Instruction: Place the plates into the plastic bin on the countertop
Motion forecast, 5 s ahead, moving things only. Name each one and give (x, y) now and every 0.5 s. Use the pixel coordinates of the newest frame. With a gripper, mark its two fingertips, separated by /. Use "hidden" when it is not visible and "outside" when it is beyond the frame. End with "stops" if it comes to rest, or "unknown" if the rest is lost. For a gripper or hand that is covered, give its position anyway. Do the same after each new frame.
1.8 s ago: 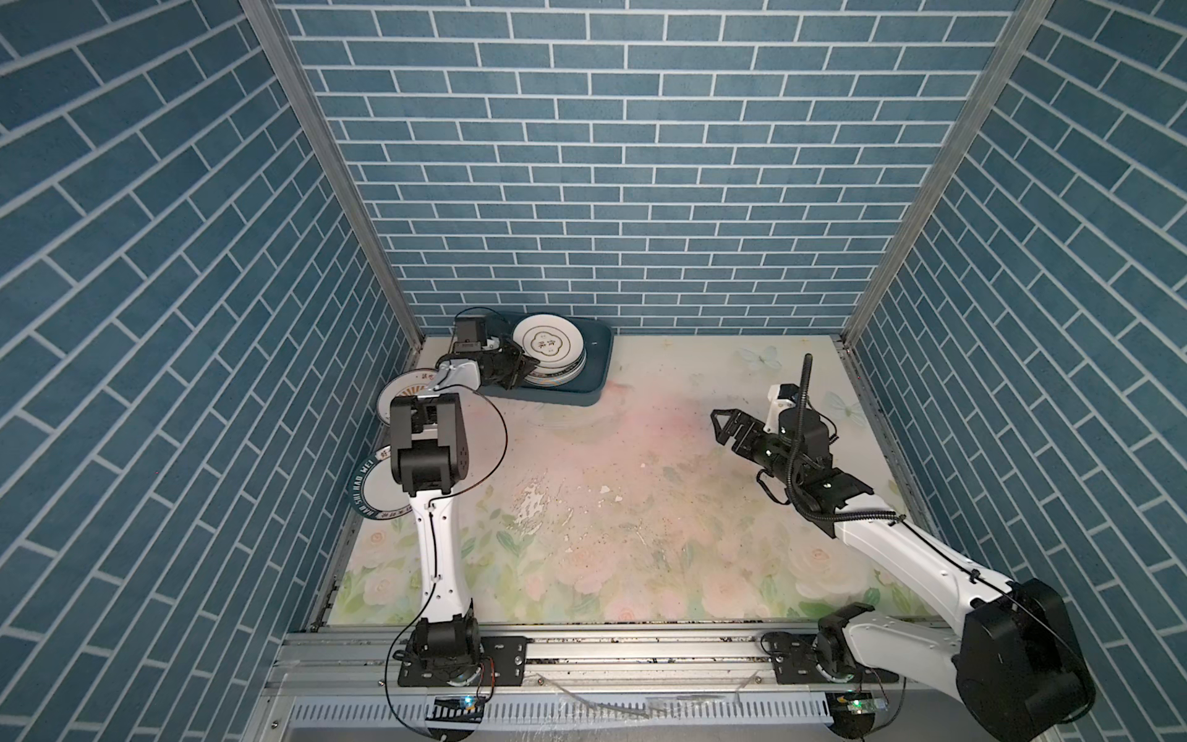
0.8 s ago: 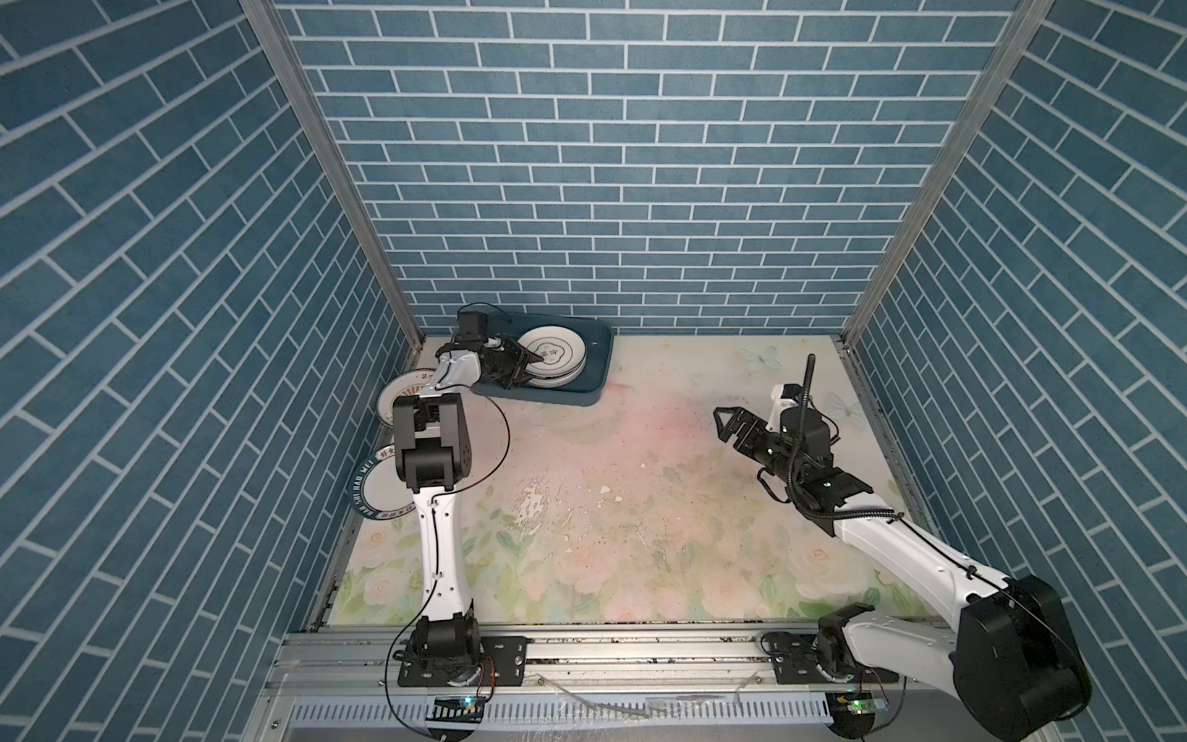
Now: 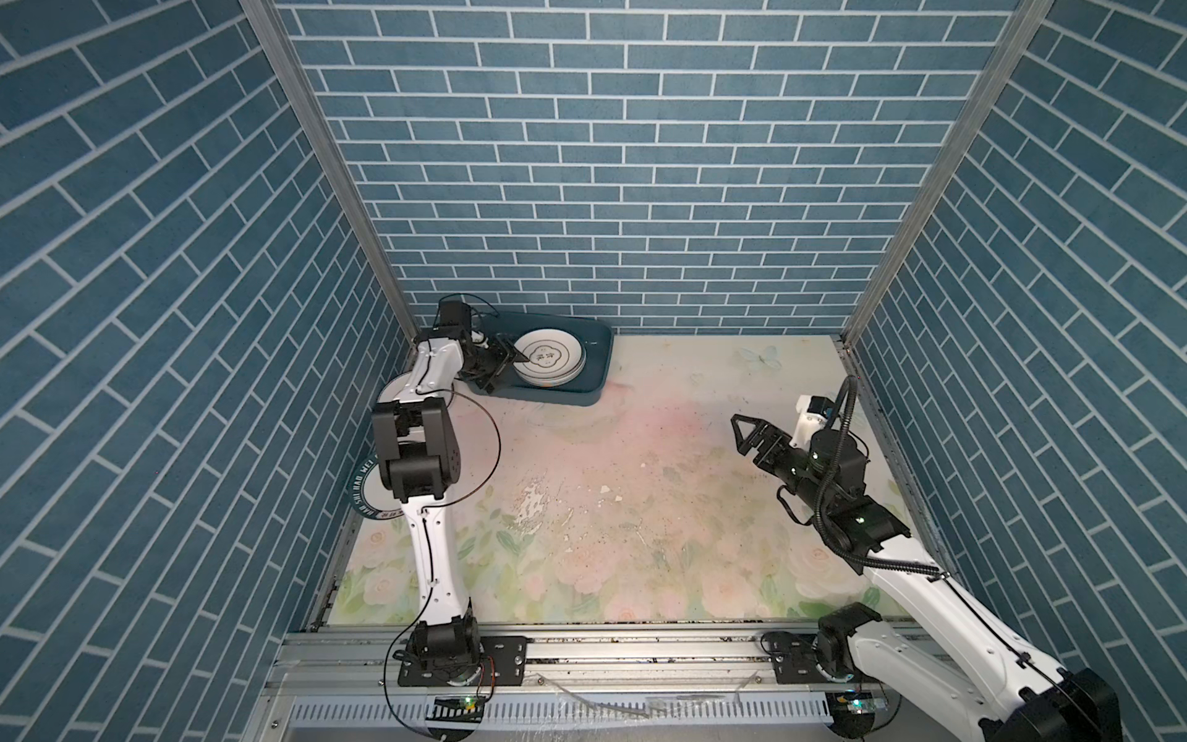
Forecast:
green-rimmed plate: (395, 482) (395, 482) (395, 482) (397, 475) (397, 475) (397, 475) (397, 475) (405, 463) (410, 429) (444, 372) (491, 354)
robot's left gripper: (511, 376)/(527, 355) (464, 387)/(491, 355) (413, 487)/(427, 444) (413, 524)/(414, 479) (416, 531)/(412, 491) (408, 510)/(405, 482) (410, 510)/(409, 504) (411, 507)/(411, 505) (401, 462)/(401, 460) (431, 401)/(431, 400) (472, 383)/(472, 382)
robot's right gripper: (735, 418)/(765, 435) (735, 430)/(764, 445) (727, 438)/(754, 451) (704, 438)/(728, 449) (699, 435)/(722, 446) stops

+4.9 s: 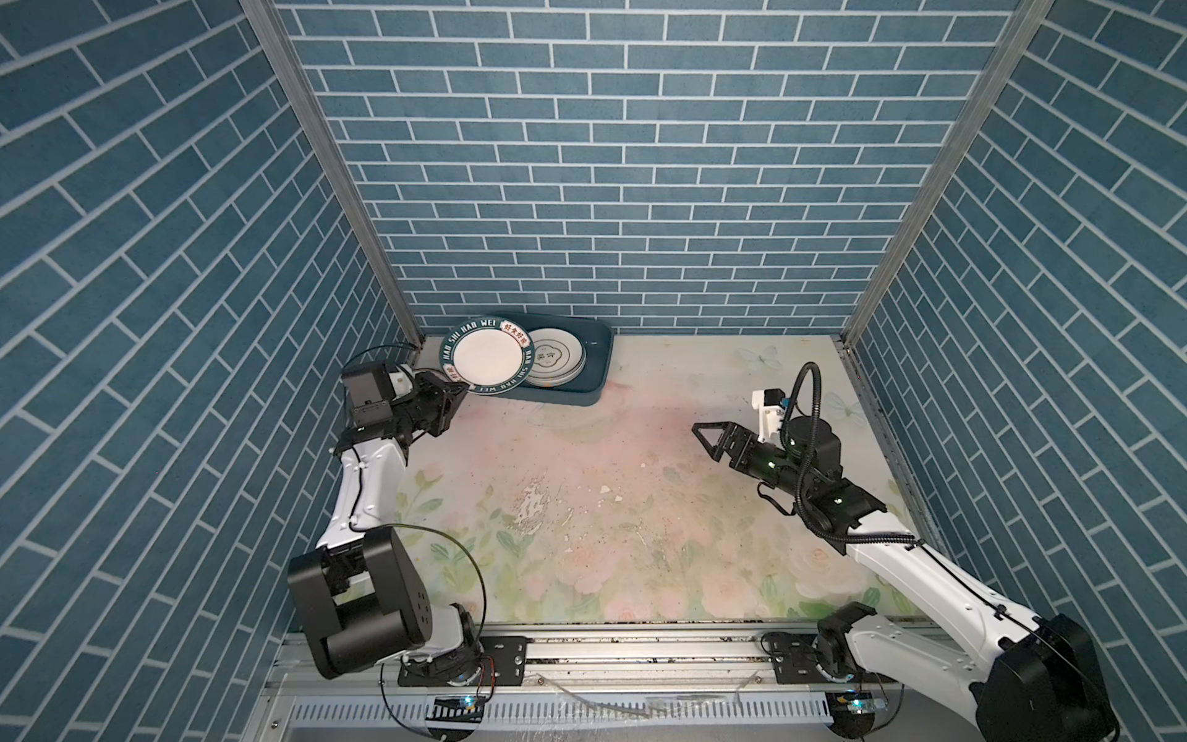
green-rimmed plate: (488, 354) (511, 349) (534, 343) (541, 346) stops
robot's left gripper: (467, 384)/(468, 383) (497, 369)/(498, 368) (514, 360)/(515, 359) (529, 358)/(530, 357) (528, 361)/(529, 359) (524, 366)/(530, 355) (515, 366)/(527, 351) (481, 371)/(506, 346) (424, 436)/(443, 398) (427, 453)/(434, 414) (430, 448)/(431, 411)
robot's right gripper: (694, 428)/(718, 440) (688, 426)/(714, 437) (688, 427)/(715, 438) (684, 427)/(712, 440) (684, 428)/(712, 441) (685, 427)/(714, 441) (685, 427)/(715, 441) (692, 421)/(720, 434) (702, 424)/(727, 437) (694, 422)/(716, 437) (671, 409)/(688, 425)

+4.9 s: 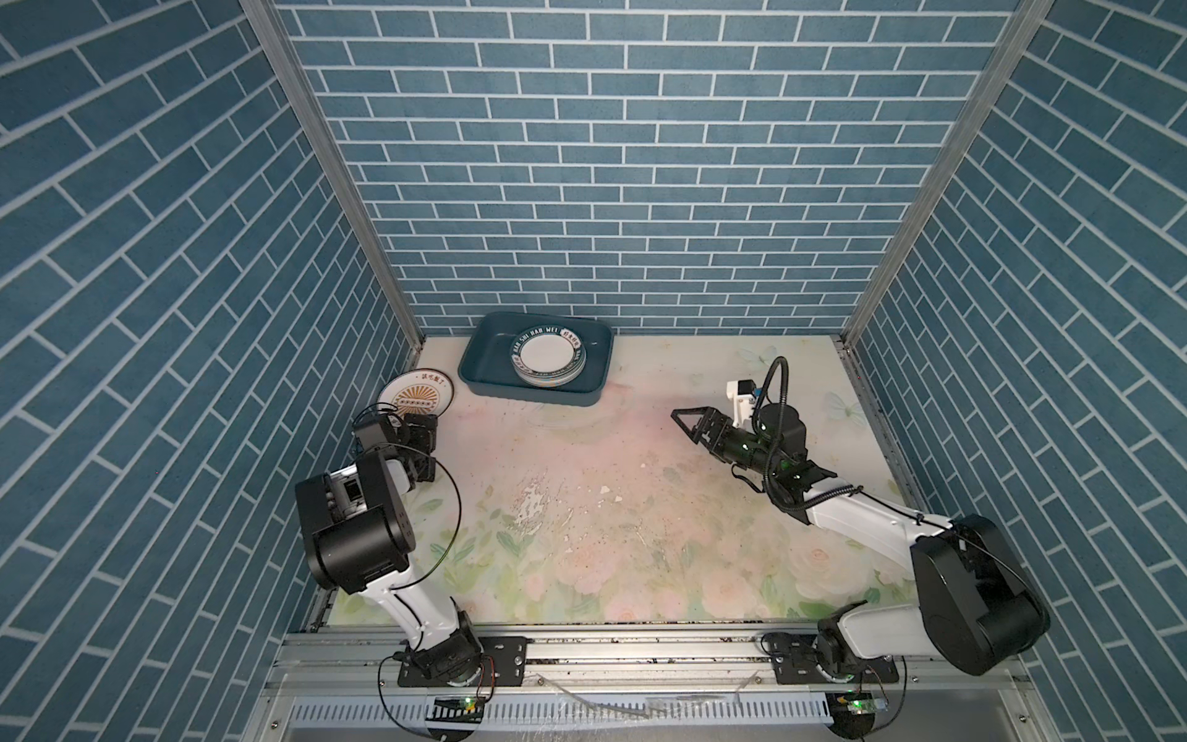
orange sunburst plate: (415, 397) (415, 397) (415, 397) (417, 391) (420, 401) (424, 420) (433, 402) (472, 381) (497, 365) (520, 351) (538, 341)
robot's left gripper: (431, 450)/(432, 412) (428, 433)/(427, 403) (426, 421)/(424, 403) (424, 415)/(424, 413) (427, 422)/(426, 420) (433, 451)/(433, 450) (440, 437)/(440, 436) (471, 417)/(471, 416) (492, 395)/(493, 394) (514, 372)/(514, 371) (528, 360)/(529, 359)
robot's right gripper: (674, 413)/(692, 428) (664, 404)/(680, 419) (662, 406)/(678, 423) (663, 406)/(679, 423) (666, 403)/(681, 419) (687, 414)/(701, 428) (710, 431)/(727, 444) (718, 441)/(740, 455) (721, 443)/(746, 457) (718, 434)/(749, 448) (706, 429)/(740, 442)

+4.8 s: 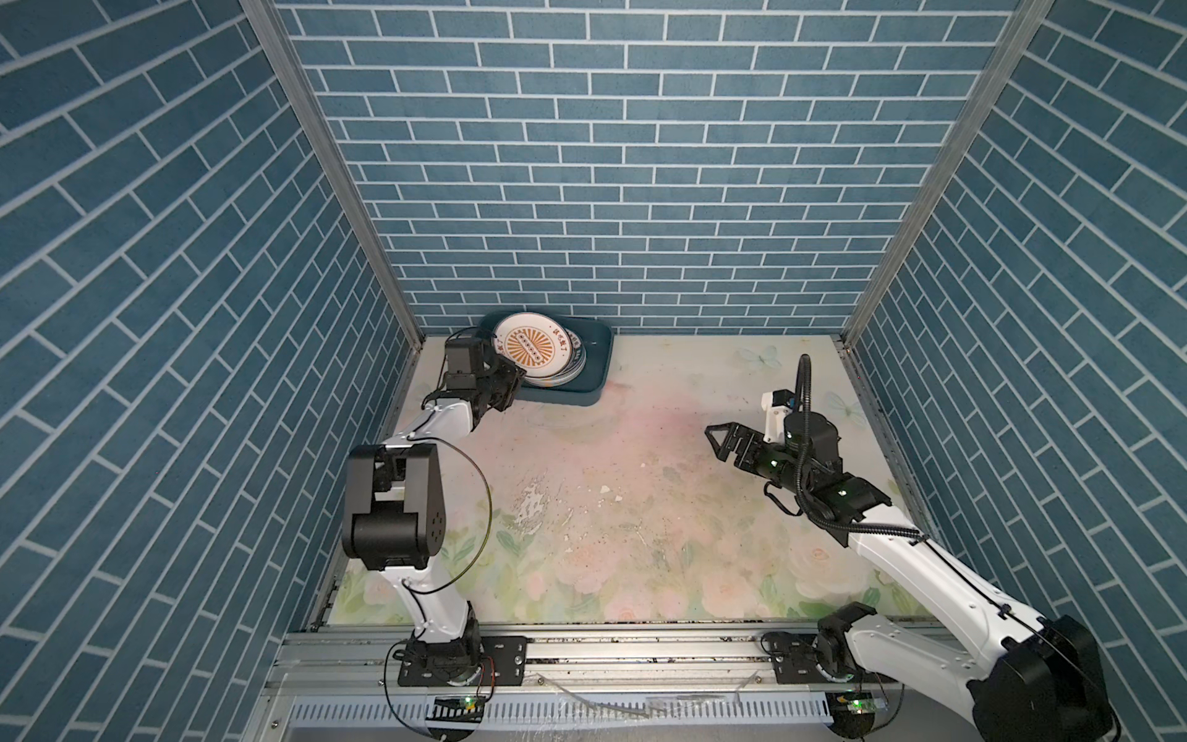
robot's left gripper: (525, 368)/(525, 367) (539, 353)/(539, 352) (544, 356)/(544, 355) (541, 362)/(541, 360) (539, 363)/(539, 362) (542, 365)/(543, 362) stops

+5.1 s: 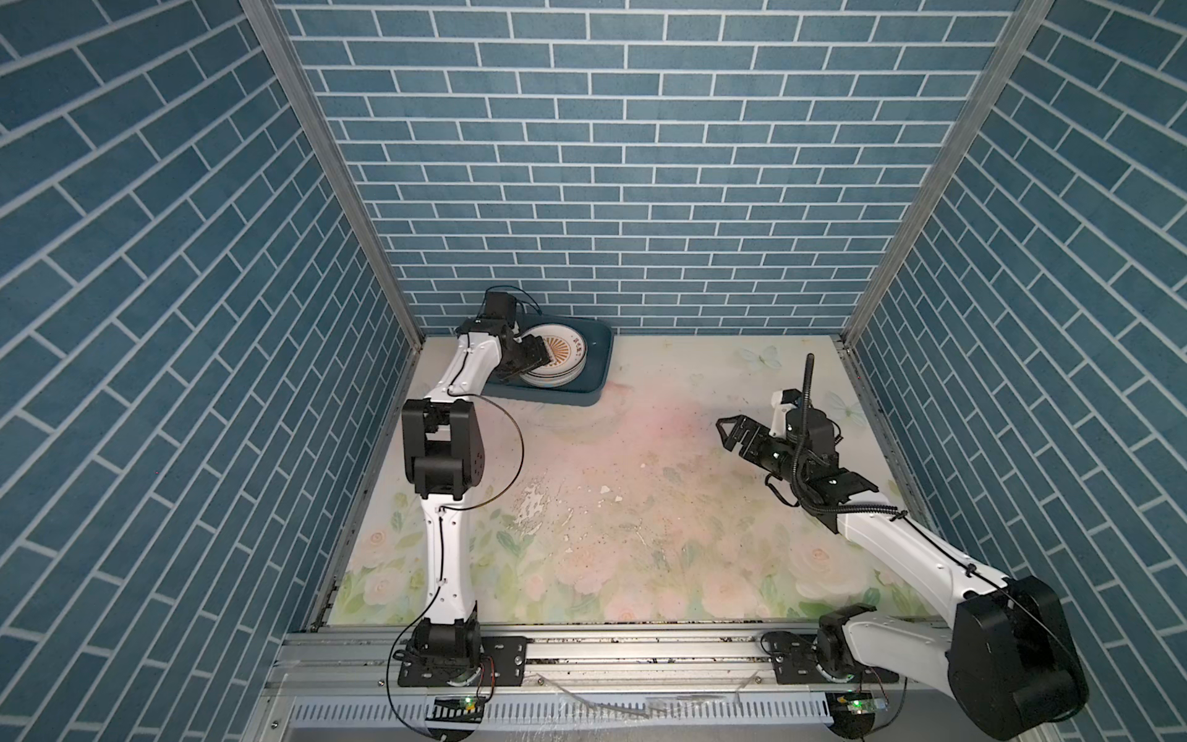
robot's left gripper: (522, 368)/(549, 354) (502, 346)/(542, 332) (474, 388)/(518, 375) (445, 458)/(492, 442) (444, 460)/(493, 451) (460, 440)/(507, 437) (466, 439)/(512, 440) stops
robot's right gripper: (719, 422)/(751, 439) (720, 420)/(751, 438) (742, 429)/(775, 446) (788, 446)/(838, 463) (829, 466)/(882, 486) (819, 459)/(867, 477) (801, 432)/(846, 444) (787, 439)/(831, 446) stops

